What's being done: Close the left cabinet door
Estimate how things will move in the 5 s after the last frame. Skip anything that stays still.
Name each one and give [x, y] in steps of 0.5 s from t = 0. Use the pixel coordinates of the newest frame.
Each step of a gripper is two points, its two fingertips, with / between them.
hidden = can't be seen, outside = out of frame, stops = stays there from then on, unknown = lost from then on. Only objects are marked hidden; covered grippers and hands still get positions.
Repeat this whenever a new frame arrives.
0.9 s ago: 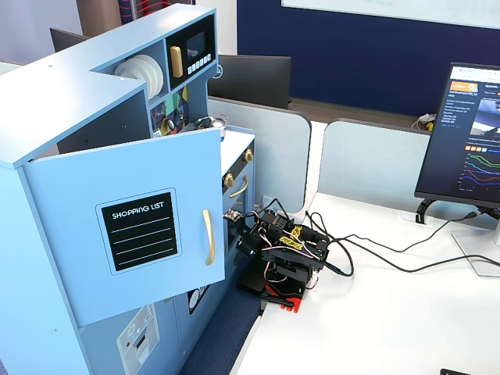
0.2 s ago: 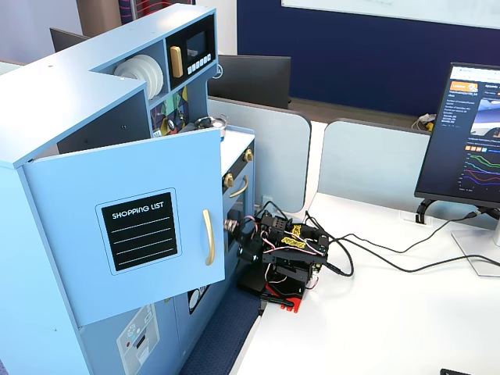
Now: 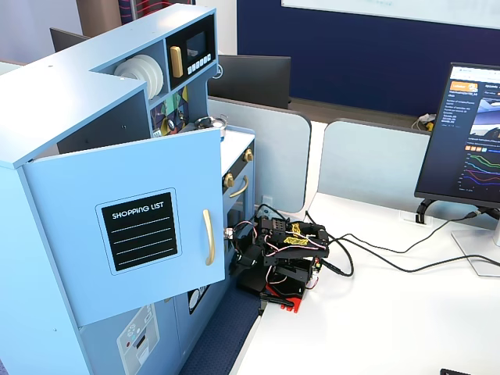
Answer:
blue cabinet door with shopping list: [134, 223] [134, 223] [134, 223] [134, 223] [133, 222] [123, 215] [107, 206] [100, 202] stops
black robot gripper: [229, 273]/[232, 277] [220, 266]/[227, 274] [223, 255]/[230, 265] [233, 256]/[243, 266] [223, 267]/[235, 275] [192, 258]/[202, 265] [158, 230]/[163, 239] [156, 218]/[159, 226] [192, 222]/[192, 228] [226, 243]/[229, 249] [235, 258]/[237, 261]

